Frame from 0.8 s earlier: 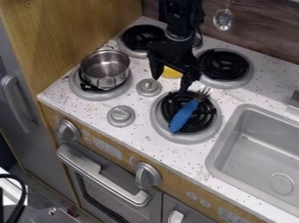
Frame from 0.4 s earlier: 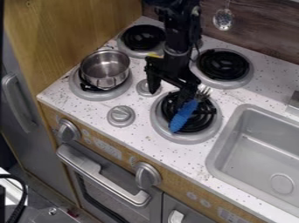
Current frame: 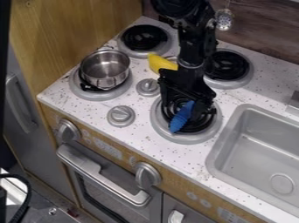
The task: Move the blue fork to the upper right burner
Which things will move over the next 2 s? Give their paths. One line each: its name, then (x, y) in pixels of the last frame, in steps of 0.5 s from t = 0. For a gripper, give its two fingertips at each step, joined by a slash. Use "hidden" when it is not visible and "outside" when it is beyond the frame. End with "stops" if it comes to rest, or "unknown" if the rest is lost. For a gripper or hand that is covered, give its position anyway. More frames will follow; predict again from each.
blue-handled fork: (189, 110) (189, 110) (191, 110) (200, 91) (219, 64)
black robot gripper: (165, 107)/(194, 120) (168, 113)/(196, 125) (176, 117)/(192, 125) (183, 97)/(199, 103) (203, 74)/(217, 81)

